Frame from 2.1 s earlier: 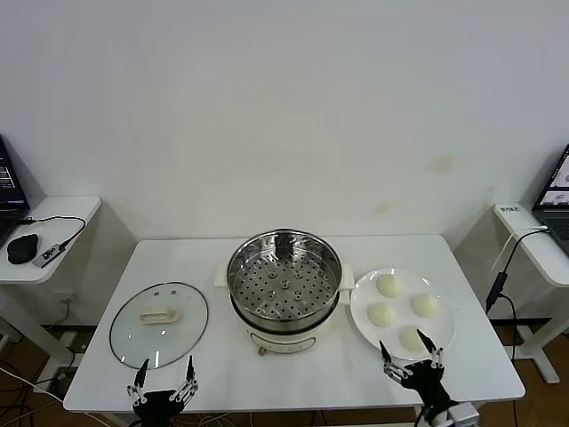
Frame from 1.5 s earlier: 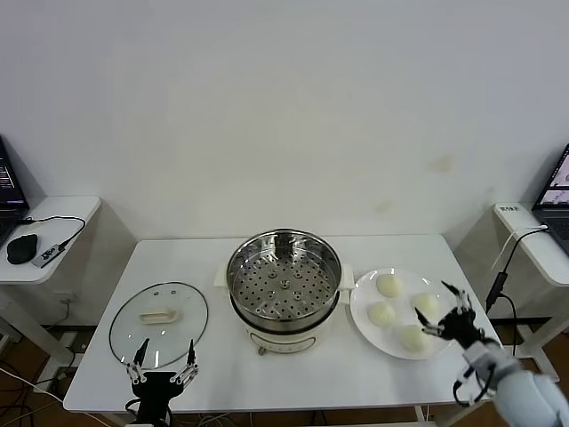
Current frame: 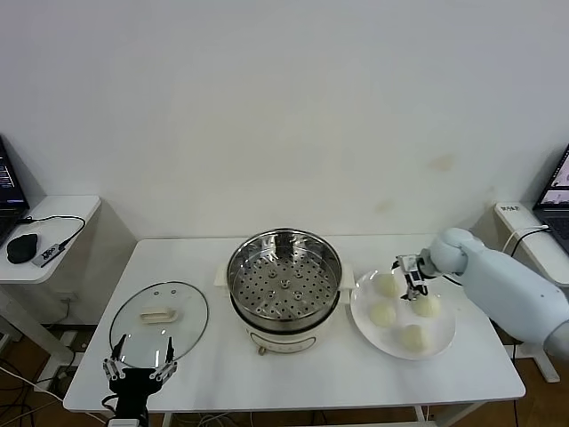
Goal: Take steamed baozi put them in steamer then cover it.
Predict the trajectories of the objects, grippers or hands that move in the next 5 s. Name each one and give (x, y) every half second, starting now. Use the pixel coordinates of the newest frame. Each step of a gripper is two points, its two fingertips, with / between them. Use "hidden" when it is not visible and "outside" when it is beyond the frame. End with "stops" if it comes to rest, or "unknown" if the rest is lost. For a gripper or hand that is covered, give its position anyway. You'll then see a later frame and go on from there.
white baozi: (389, 285) (388, 284) (385, 277) (350, 262) (316, 248) (290, 245) (282, 254) stops
robot's left gripper: (127, 336)/(171, 339) (123, 337)/(168, 339) (123, 335)/(168, 338) (129, 329)/(173, 333) (131, 326)/(175, 329) (127, 326)/(172, 329) (127, 329)/(172, 331) (129, 329)/(173, 332) (130, 325)/(174, 328) stops
robot's right gripper: (395, 272)/(402, 300) (390, 277)/(395, 297) (390, 268)/(394, 285) (376, 218)/(381, 237) (315, 216)/(325, 236) (282, 243)/(297, 257) (275, 252)/(293, 262) (273, 245)/(301, 260) (314, 213)/(335, 241) (384, 250)/(398, 283) (400, 282)/(411, 315)

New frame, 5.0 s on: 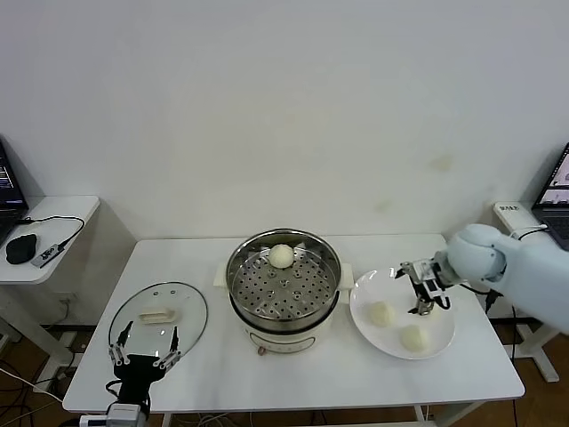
white baozi: (381, 313) (381, 313) (382, 309) (385, 299) (352, 261) (320, 235) (288, 256) (256, 278) stops
robot's left gripper: (133, 323)/(176, 328) (128, 327)/(171, 331) (129, 328)/(172, 332) (129, 326)/(173, 331) (134, 323)/(177, 328) (126, 319)/(171, 323) (123, 318)/(168, 322) (123, 317)/(167, 321) (124, 318)/(169, 321) (133, 320)/(177, 325) (140, 322)/(183, 327)
robot's right gripper: (400, 282)/(411, 315) (389, 297)/(397, 327) (380, 305)/(386, 328) (388, 292)/(392, 311) (379, 231)/(384, 252) (311, 230)/(315, 252) (268, 260)/(270, 282) (259, 269)/(259, 293) (279, 249)/(284, 281) (357, 252)/(371, 286) (408, 289)/(422, 323)

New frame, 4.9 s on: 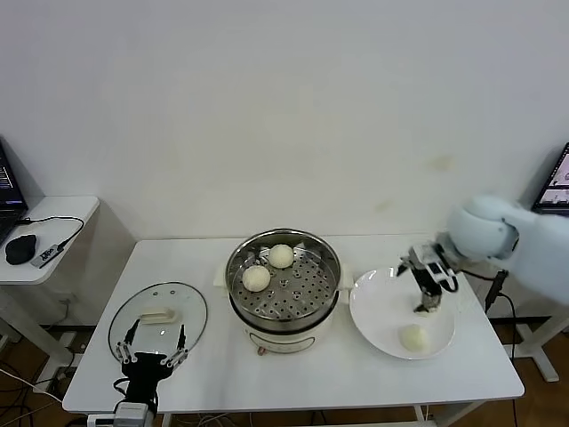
white baozi: (413, 337) (413, 337) (413, 337) (413, 335) (415, 327) (401, 278) (348, 241) (294, 268) (283, 293) (284, 296) (287, 296)
robot's left gripper: (139, 320)/(182, 325) (136, 326)/(179, 331) (132, 330)/(175, 334) (131, 329)/(174, 333) (132, 328)/(175, 332) (134, 324)/(177, 329) (132, 324)/(176, 328) (122, 323)/(166, 326) stops
robot's right gripper: (402, 279)/(416, 314) (416, 310)/(429, 344) (420, 324)/(431, 355) (415, 328)/(422, 352) (417, 324)/(422, 342) (409, 270)/(412, 289) (348, 231)/(354, 252) (291, 262)/(302, 281) (276, 288)/(294, 302) (277, 292)/(297, 305) (275, 281)/(303, 299)

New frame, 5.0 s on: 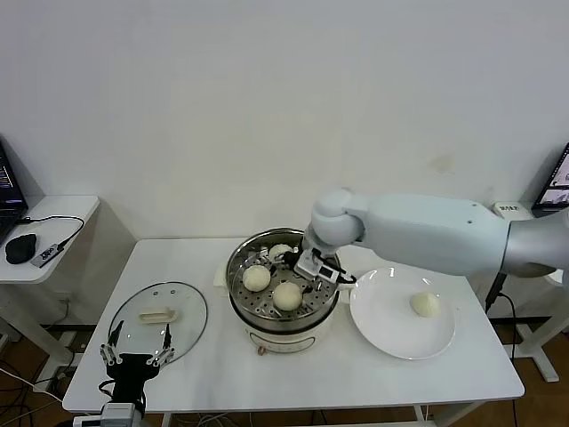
white baozi: (426, 304) (426, 304) (426, 304) (426, 304) (426, 304) (425, 304) (424, 302) (420, 293) (398, 256) (335, 241) (320, 248)
robot's left gripper: (123, 323)/(168, 326) (124, 319)/(169, 322) (129, 313)/(173, 318) (136, 315)/(179, 321) (132, 320)/(176, 326) (128, 321)/(171, 327) (128, 323)/(171, 328) (127, 322)/(171, 327) (131, 319)/(174, 324) (130, 319)/(174, 324) (123, 319)/(167, 324)
robot's right gripper: (275, 279)/(303, 297) (293, 247)/(320, 272) (368, 240)/(384, 273) (424, 265)/(434, 298) (443, 286)/(449, 318) (431, 288)/(434, 316) (428, 296)/(430, 317) (429, 292)/(431, 309) (407, 249)/(409, 268) (343, 224)/(343, 245) (315, 250)/(314, 270)

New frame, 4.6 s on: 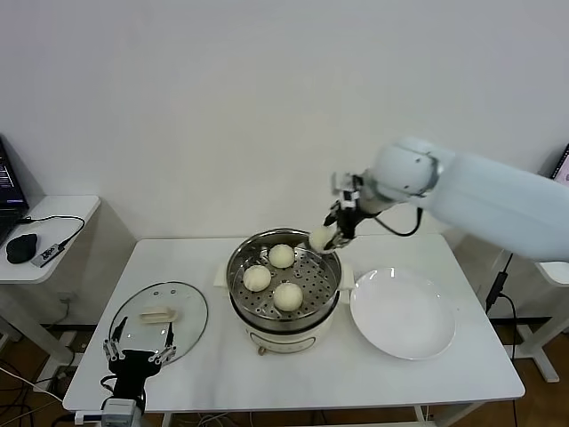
white baozi: (323, 238) (319, 250) (315, 262) (313, 270) stops
robot's left gripper: (129, 319)/(173, 324) (123, 320)/(167, 324) (123, 320)/(167, 325) (122, 320)/(166, 324) (120, 318)/(164, 320) (121, 320)/(165, 321) (129, 311)/(164, 325) (150, 311)/(162, 332) (155, 299)/(160, 320) (158, 289)/(161, 311) (156, 283)/(159, 305)
robot's right gripper: (332, 228)/(333, 249) (314, 254)/(313, 274) (318, 263)/(317, 282) (316, 244)/(314, 276) (316, 229)/(307, 262) (338, 203)/(310, 229) (433, 247)/(395, 256) (488, 298)/(445, 300) (506, 319)/(461, 318) (512, 328)/(466, 326) (508, 332)/(463, 331)

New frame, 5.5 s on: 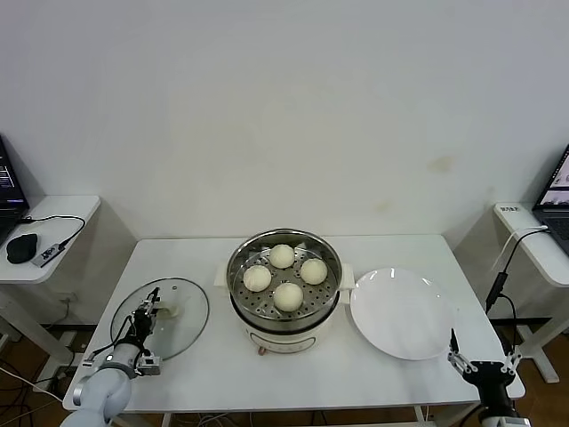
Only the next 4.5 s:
glass lid with cream handle: (160, 319) (156, 321) (167, 308) (178, 294) (207, 281) (261, 268) (282, 270) (286, 272) stops
robot's left gripper: (158, 287)/(160, 300) (160, 294)/(160, 295) (139, 288)/(140, 290) (134, 266)/(135, 269) (197, 249)/(198, 251) (253, 237)/(253, 239) (287, 236)/(287, 238) (289, 239)/(289, 241) (288, 241)/(288, 243) (288, 240)/(288, 247)
robot's right gripper: (504, 334)/(459, 332) (499, 333)/(455, 332) (485, 325)/(442, 327) (472, 322)/(431, 326) (463, 322)/(423, 326) (456, 323)/(417, 329) (454, 326)/(416, 332) (454, 329)/(416, 335) (451, 330)/(414, 337) (449, 330)/(412, 337)

